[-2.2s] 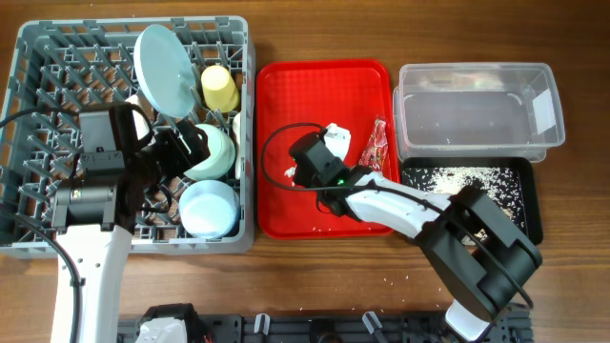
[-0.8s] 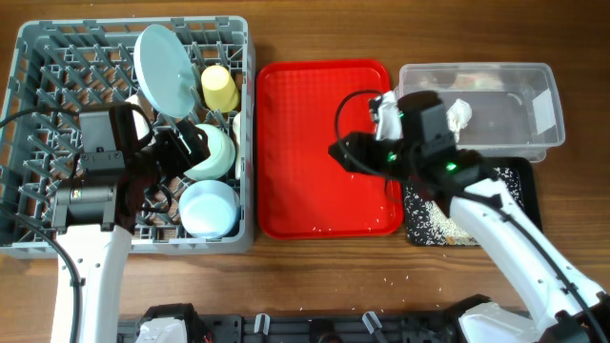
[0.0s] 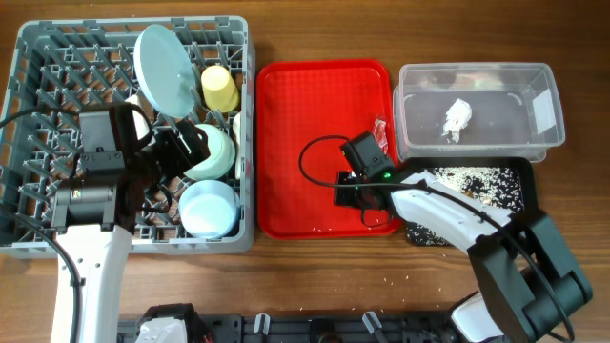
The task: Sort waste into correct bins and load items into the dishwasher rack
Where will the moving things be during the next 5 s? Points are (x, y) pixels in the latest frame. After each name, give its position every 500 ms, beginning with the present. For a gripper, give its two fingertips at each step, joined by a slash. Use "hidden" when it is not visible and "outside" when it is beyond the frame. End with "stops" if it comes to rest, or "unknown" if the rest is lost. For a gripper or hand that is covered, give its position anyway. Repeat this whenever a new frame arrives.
red candy wrapper: (375, 147) hidden hidden hidden hidden (346, 172) (345, 173) hidden hidden (425, 124) hidden
robot's right gripper: (344, 193)/(345, 193) (371, 163)/(371, 163) (365, 160)/(366, 160) (317, 199)/(317, 199) (321, 177)/(364, 168) (348, 176)/(379, 155) (346, 187)/(357, 179) (371, 108)/(372, 107) (428, 81)/(479, 83) (399, 72)/(451, 58) (358, 100)/(377, 97)

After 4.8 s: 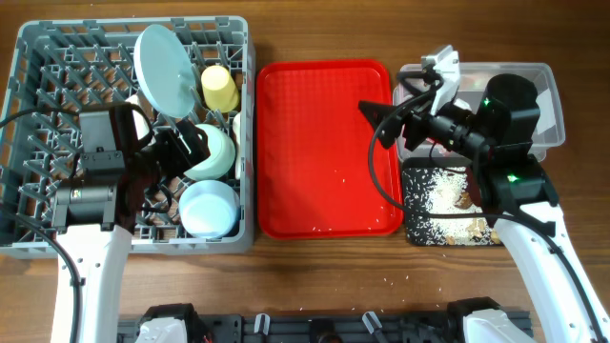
robot's left gripper: (162, 159)/(204, 135) (162, 159)/(204, 135) (162, 159)/(204, 135) (162, 159)/(204, 135) (162, 159)/(204, 135) (162, 159)/(204, 135) (162, 159)/(204, 135) (162, 159)/(204, 135) (162, 159)/(204, 135) (144, 169)/(191, 149) (143, 166)/(190, 169)
robot's right gripper: (362, 103)/(397, 76) (358, 100)/(366, 114) (350, 156)/(362, 102) (371, 232)/(412, 179) (413, 194)/(476, 167) (402, 189)/(453, 170) (415, 181)/(467, 171) stops

